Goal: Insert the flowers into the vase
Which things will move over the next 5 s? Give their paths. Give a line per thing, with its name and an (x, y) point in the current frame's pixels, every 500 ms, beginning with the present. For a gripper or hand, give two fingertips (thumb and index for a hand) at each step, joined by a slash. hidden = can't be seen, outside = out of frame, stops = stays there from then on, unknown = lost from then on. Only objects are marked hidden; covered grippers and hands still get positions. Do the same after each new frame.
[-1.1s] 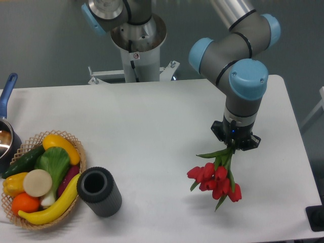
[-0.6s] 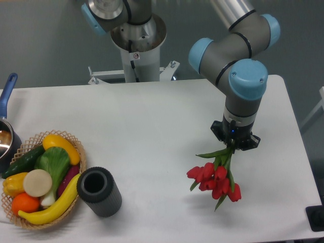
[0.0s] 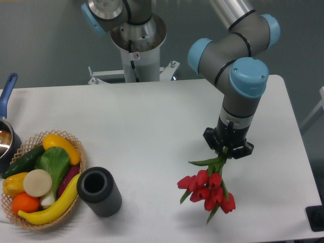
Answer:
red tulip bouquet: (208, 185) (197, 204) (166, 194) (127, 170) (92, 164) (61, 164) (58, 172) (59, 176) (62, 174) (67, 173) (70, 176)
gripper: (224, 157)/(224, 157) (200, 182)/(200, 182) (183, 197)/(183, 197) (145, 172)/(145, 172) (100, 166)/(100, 166) (79, 174)/(79, 172) (76, 176)/(75, 175) (77, 182)/(76, 180) (79, 180)/(78, 179) (82, 180)/(81, 177) (85, 184)/(82, 179)

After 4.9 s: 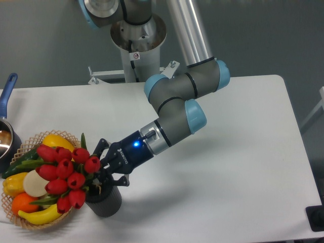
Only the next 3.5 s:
red tulip bouquet: (69, 176) (74, 177) (80, 178) (86, 183) (89, 186) (90, 187) (90, 180) (91, 160)
dark grey cylindrical vase: (100, 192) (100, 192) (100, 192) (100, 192) (100, 192) (100, 192) (101, 187) (105, 171)
human hand: outside outside outside outside outside outside (93, 223)/(126, 210) (95, 190)/(125, 176)
gripper: (84, 184)/(82, 179) (88, 188)/(82, 177) (89, 187)/(84, 175) (98, 191)/(87, 167) (115, 184)/(98, 156) (165, 175)/(141, 150) (228, 157)/(198, 139) (248, 151)/(219, 140)

